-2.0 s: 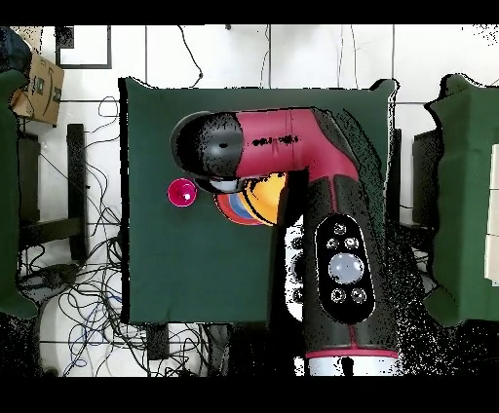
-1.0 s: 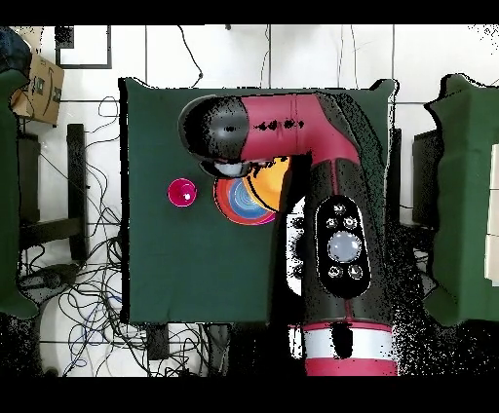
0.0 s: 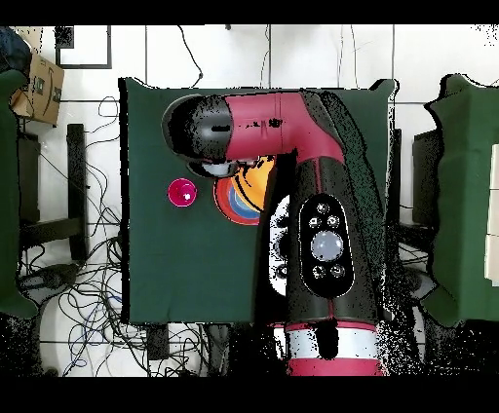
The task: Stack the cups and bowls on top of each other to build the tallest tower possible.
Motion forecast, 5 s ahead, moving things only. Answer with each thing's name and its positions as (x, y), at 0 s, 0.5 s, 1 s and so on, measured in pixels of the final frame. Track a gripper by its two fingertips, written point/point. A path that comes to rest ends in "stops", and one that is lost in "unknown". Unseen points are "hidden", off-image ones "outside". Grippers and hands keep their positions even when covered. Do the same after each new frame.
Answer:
large orange bowl: (278, 166) (278, 165) (281, 168) (278, 170) (273, 170) (275, 172) (276, 174) (272, 176) (270, 176) (271, 177) (265, 177)
gripper: (242, 152)/(242, 152) (243, 152)/(243, 152) (246, 157)/(246, 157) (243, 159)/(243, 159) (237, 160)/(237, 160) (243, 163)/(243, 163) (245, 162)/(245, 162) (237, 165)/(237, 165) (239, 162)/(239, 162) (240, 160)/(240, 160) (235, 160)/(235, 160)

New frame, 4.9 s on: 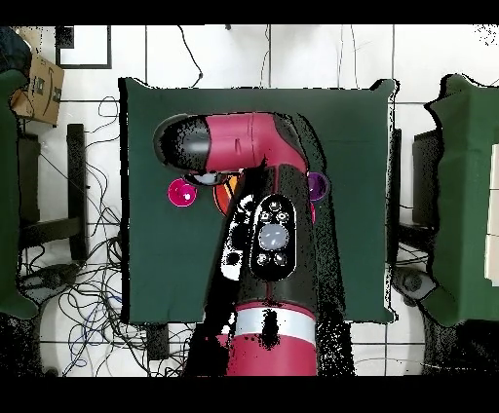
large orange bowl: (267, 177) (260, 178) (257, 180) (255, 182) (255, 185) (257, 189) (259, 192) (260, 195) (252, 197) stops
gripper: (237, 160)/(237, 160) (232, 161)/(232, 161) (229, 167)/(229, 167) (227, 166)/(227, 166) (225, 170)/(225, 170) (225, 173)/(225, 173) (230, 178)/(230, 178) (230, 178)/(230, 178) (224, 182)/(224, 182) stops

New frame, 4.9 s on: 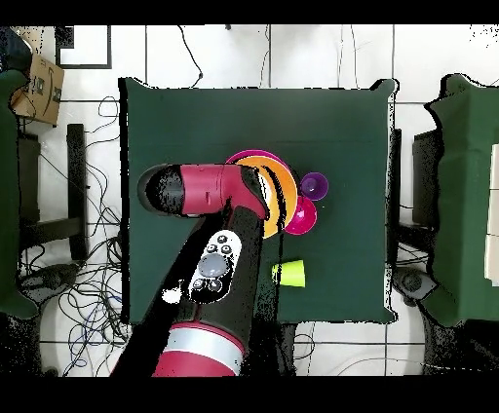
gripper: (227, 183)/(227, 183) (225, 182)/(230, 184) (221, 183)/(235, 189) (221, 183)/(234, 189) (219, 182)/(233, 189) (213, 176)/(227, 183) (207, 170)/(222, 178) (206, 171)/(221, 179) (200, 176)/(215, 184) (193, 187)/(209, 196) (184, 192)/(201, 202)

